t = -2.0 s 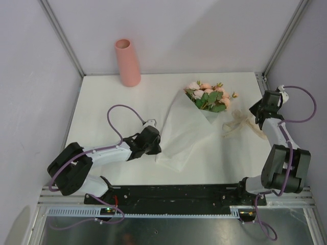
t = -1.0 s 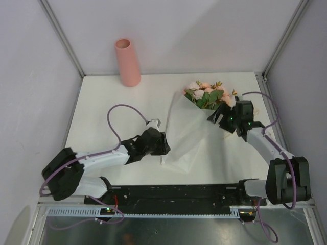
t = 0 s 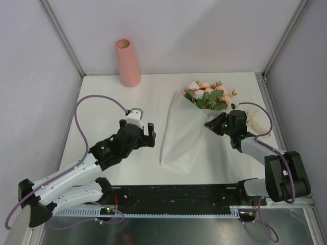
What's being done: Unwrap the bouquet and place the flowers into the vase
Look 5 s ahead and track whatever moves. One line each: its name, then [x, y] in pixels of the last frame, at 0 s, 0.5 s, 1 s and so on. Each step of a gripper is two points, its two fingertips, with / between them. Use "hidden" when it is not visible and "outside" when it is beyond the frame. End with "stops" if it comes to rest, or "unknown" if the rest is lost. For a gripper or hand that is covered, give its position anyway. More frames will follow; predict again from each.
white wrapping paper: [186, 130] [181, 134] [178, 134] [175, 133] [172, 134] [170, 136] [170, 136] [170, 135] [167, 132] [164, 129] [168, 131]
peach rose stem: [201, 111] [201, 111] [201, 111] [201, 111] [201, 111] [201, 111] [201, 111] [201, 111] [198, 108] [192, 104] [192, 104]
pale pink rose stem: [191, 112] [191, 112] [191, 112] [191, 112] [191, 112] [191, 112] [191, 112] [191, 111] [188, 109] [182, 105] [182, 105]
peach rose stem: [209, 112] [209, 112] [209, 112] [209, 112] [209, 112] [209, 112] [209, 112] [209, 112] [205, 110] [200, 107] [200, 107]
pink rose stem: [186, 111] [186, 111] [186, 111] [186, 111] [186, 111] [186, 111] [186, 111] [186, 111] [183, 109] [178, 106] [178, 106]
peach rose stem: [197, 109] [197, 109] [197, 109] [197, 109] [197, 109] [197, 109] [197, 109] [197, 109] [193, 106] [188, 103] [188, 103]
robot's left gripper: [136, 131]/[154, 133] [128, 131]/[145, 130] [131, 132]/[148, 131] [141, 128]/[156, 128] [137, 126]/[152, 125] [144, 126]/[158, 124] [160, 131]/[172, 130] [170, 129]/[171, 129] [167, 128]/[167, 128] [165, 124]/[165, 124] [189, 135]/[190, 135]
robot's right gripper: [205, 124]/[205, 124] [173, 112]/[173, 112] [154, 111]/[161, 114] [169, 111]/[179, 113] [175, 115]/[186, 117] [187, 119]/[199, 122] [202, 124]/[213, 130] [203, 124]/[210, 130] [195, 120]/[199, 123] [193, 112]/[199, 118] [217, 98]/[224, 103]

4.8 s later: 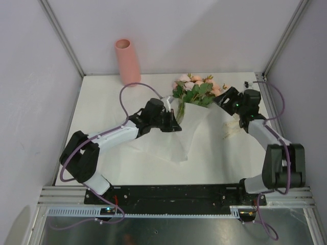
white wrapping paper: [166, 131] [172, 132] [178, 134] [179, 137] [176, 138] [173, 138] stops
robot's left gripper: [181, 129]/[181, 129] [189, 137]/[196, 139] [170, 119]/[179, 119] [157, 124]/[167, 124] [135, 127]/[148, 125] [135, 123]/[148, 122] [153, 105]/[164, 108] [176, 113]/[182, 116] [179, 117]/[183, 119] [178, 119]/[180, 120] [180, 118]/[180, 118]
robot's right gripper: [213, 99]/[220, 105] [216, 101]/[224, 106] [209, 99]/[218, 102] [184, 114]/[191, 116] [163, 155]/[168, 155] [170, 155]/[175, 154] [188, 133]/[194, 132] [201, 134]/[206, 133] [204, 135]/[209, 135] stops

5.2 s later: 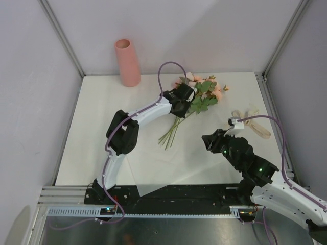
peach rose stem: [192, 104] [192, 105] [192, 107] [191, 102] [189, 100] [186, 98] [184, 91] [181, 85] [178, 88] [175, 91] [158, 72]
pale pink rose stem: [183, 104] [182, 107] [181, 110] [182, 111] stops
robot's left gripper: [181, 116]/[181, 116] [181, 115]/[181, 115] [180, 123]/[180, 123] [180, 120]/[180, 120] [182, 115]/[182, 115] [178, 111]/[178, 111] [174, 114]/[174, 114] [175, 109]/[175, 109] [172, 107]/[177, 109] stops
robot's right gripper: [203, 136]/[208, 136] [198, 137]/[203, 137] [189, 134]/[194, 136] [187, 128]/[191, 130] [179, 132]/[182, 133] [180, 127]/[183, 129] [176, 120]/[179, 123] [166, 130]/[168, 130] [163, 136]/[163, 136] [162, 142]/[162, 142] [163, 146]/[163, 146]

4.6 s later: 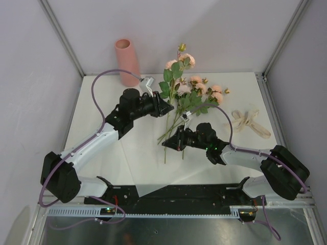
peach rose stem: [174, 92] [153, 66] [132, 39] [117, 20] [113, 12] [109, 4] [125, 24] [132, 33] stops
robot's left gripper: [171, 107]/[174, 107] [173, 108]/[174, 108] [154, 79]/[154, 79] [115, 11]/[115, 11] outside [116, 17]/[116, 17] [116, 36]/[127, 36] [110, 50]/[126, 52] [109, 66]/[125, 68] [122, 110]/[134, 109] [128, 117]/[139, 115]
robot's right gripper: [162, 143]/[162, 143] [163, 146]/[163, 146] [164, 143]/[173, 137] [174, 143]/[184, 136] [176, 144]/[188, 138] [178, 144]/[190, 138] [179, 143]/[190, 137] [179, 136]/[192, 134] [186, 126]/[201, 127] [183, 127]/[192, 128] [181, 129]/[185, 130]

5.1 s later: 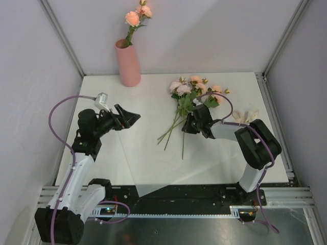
pale pink rose stem: [183, 111] [186, 95] [170, 88] [145, 98] [145, 94] [109, 45] [88, 5] [97, 8] [111, 31] [116, 45] [116, 46]
robot's left gripper: [128, 117]/[139, 115] [130, 118]/[140, 116] [137, 115]/[144, 114] [152, 110]/[155, 111] [155, 107]/[155, 107] [121, 60]/[121, 60] [94, 5]/[94, 5] [105, 9]/[105, 9] [117, 37]/[122, 37] [113, 58]/[128, 55] [114, 79]/[129, 76]
robot's right gripper: [183, 129]/[184, 130] [187, 116]/[187, 116] [173, 116]/[173, 116] [155, 128]/[155, 128] [153, 132]/[158, 127] [169, 130]/[180, 121] [176, 131]/[188, 122] [180, 129]/[193, 121] [180, 130]/[192, 122] [177, 130]/[189, 124] [182, 122]/[195, 123]

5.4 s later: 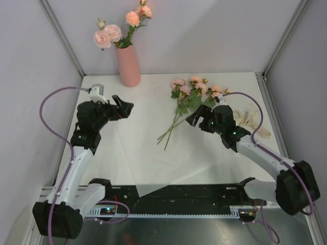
peach rose stem: [200, 109] [200, 109] [200, 109] [202, 104] [204, 100] [206, 94] [176, 92] [166, 94] [161, 94] [159, 88] [132, 46]
robot's left gripper: [118, 105]/[132, 104] [121, 113]/[135, 111] [122, 113]/[135, 111] [122, 113]/[135, 111] [122, 113]/[135, 111] [124, 114]/[137, 112] [150, 119]/[157, 121] [159, 117]/[163, 120] [163, 117]/[165, 118] [165, 117]/[165, 117] [143, 71]/[143, 71]
robot's right gripper: [187, 119]/[199, 124] [191, 117]/[195, 120] [191, 113]/[194, 116] [191, 111]/[193, 113] [197, 106]/[197, 106] [200, 104]/[200, 104] [174, 107]/[174, 107] [161, 111]/[161, 111] [158, 112]/[158, 112] [158, 111]/[161, 110] [178, 112]/[188, 102]

